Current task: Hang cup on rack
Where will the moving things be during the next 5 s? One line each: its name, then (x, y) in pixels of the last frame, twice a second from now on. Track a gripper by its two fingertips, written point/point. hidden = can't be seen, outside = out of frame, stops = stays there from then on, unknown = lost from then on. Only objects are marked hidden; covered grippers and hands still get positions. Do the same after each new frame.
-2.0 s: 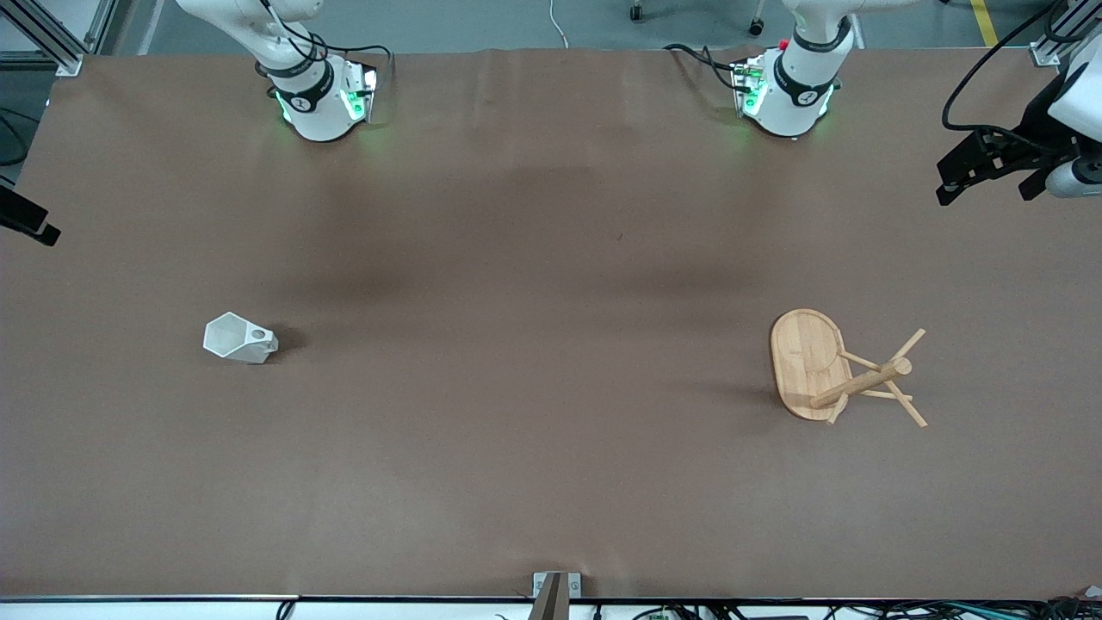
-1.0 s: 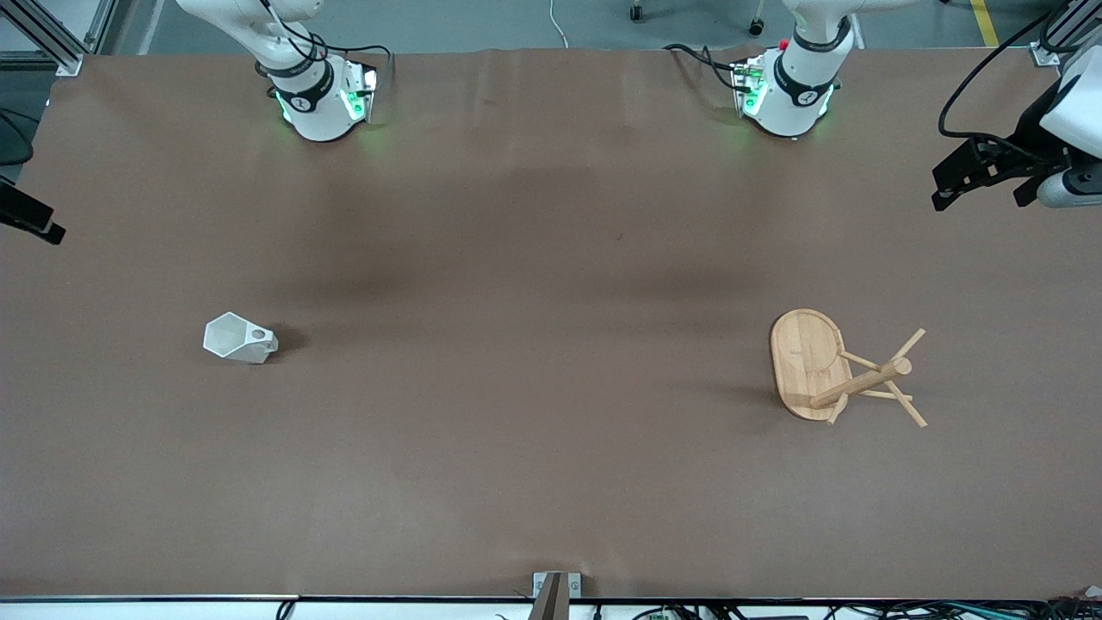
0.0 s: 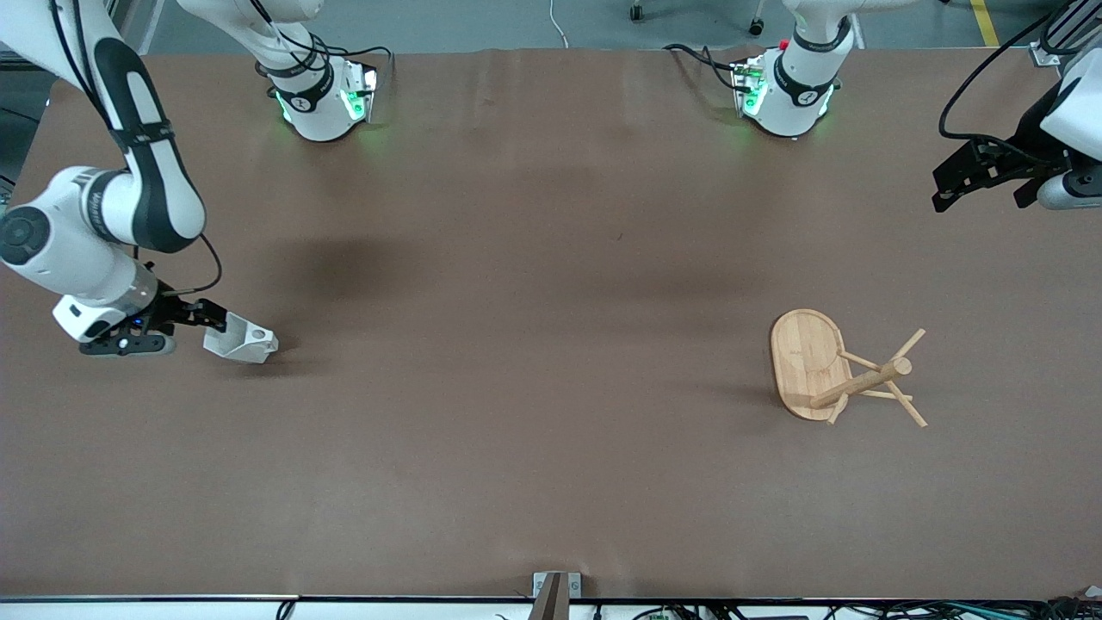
white faceted cup: (239, 339) (239, 339) (239, 339) (247, 337) (339, 317) (495, 271) (565, 228) (585, 207) stops
robot's left gripper: (939, 206)/(1014, 202) (942, 204)/(1018, 205) (940, 206)/(1016, 207) (940, 207)/(1016, 208) (916, 213)/(992, 218) (757, 148)/(821, 181) (617, 152)/(660, 204) (587, 158)/(621, 214) (587, 169)/(615, 226) stops
robot's right gripper: (170, 329)/(219, 327) (194, 340)/(231, 338) (214, 342)/(221, 341) (208, 336)/(210, 335) (322, 325)/(323, 324) (486, 273)/(487, 273) (562, 228)/(562, 227) (583, 209)/(583, 208) stops

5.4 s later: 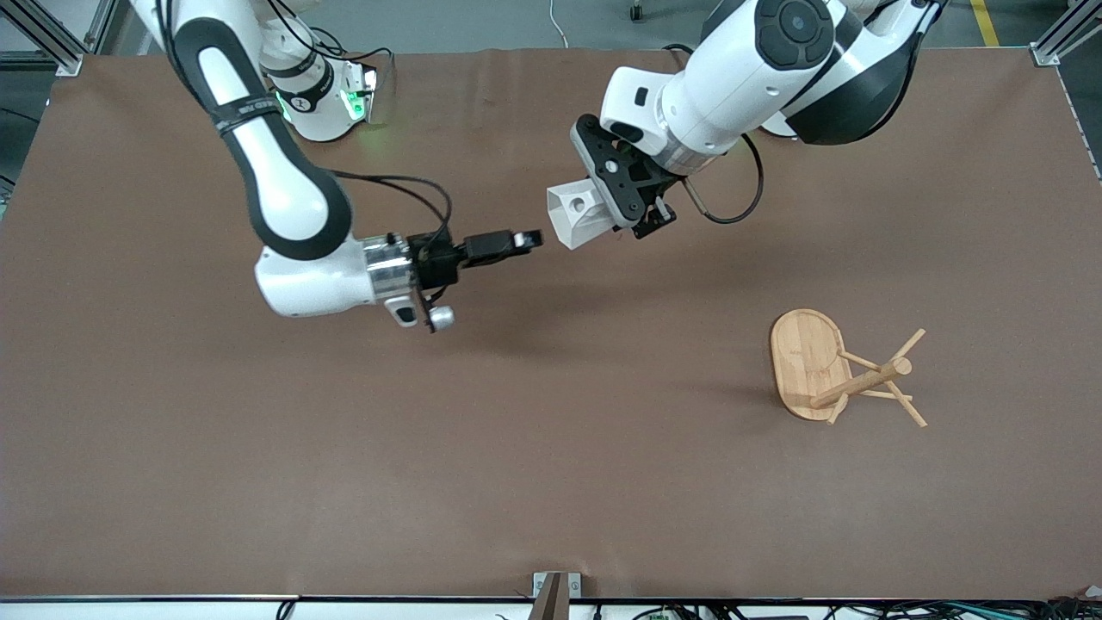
white faceted cup: (585, 210) (641, 246) (697, 282) (746, 313) (771, 322) (801, 335) (799, 342) (796, 343) (808, 347) (819, 351) (830, 355)
robot's left gripper: (595, 180)/(619, 224) (627, 211)/(660, 249) (672, 254)/(718, 272) (725, 285)/(773, 291) (748, 298)/(793, 301) (778, 311)/(820, 318) (777, 319)/(817, 326) (774, 320)/(813, 329) (789, 325)/(829, 332) (798, 328)/(837, 335) (805, 331)/(845, 336)
robot's right gripper: (528, 246)/(539, 239) (409, 300)/(433, 308) (207, 343)/(248, 355) (80, 284)/(143, 289) (25, 206)/(95, 215) (25, 204)/(94, 216) (21, 211)/(92, 219) stops

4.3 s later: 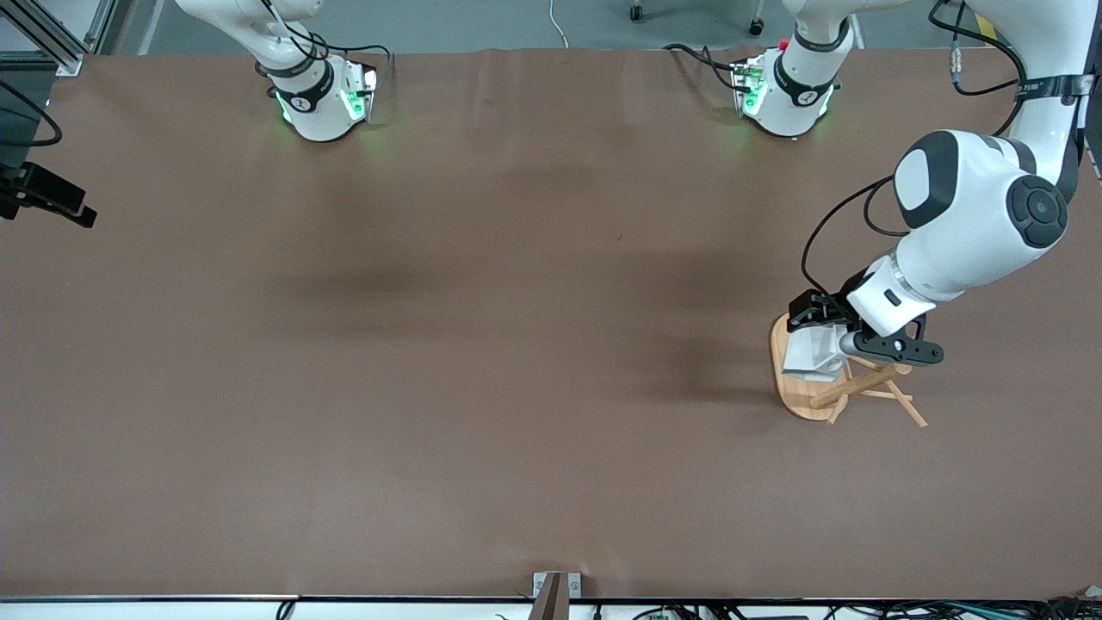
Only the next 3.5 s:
white faceted cup: (814, 350) (828, 353) (833, 358) (843, 372) (844, 380) stops
robot's left gripper: (792, 327)/(831, 334) (803, 330)/(842, 336) (808, 331)/(851, 337) (819, 328)/(871, 334) (877, 266)/(942, 271) (924, 210)/(997, 213) (928, 192)/(1006, 194) (928, 192)/(1005, 194)

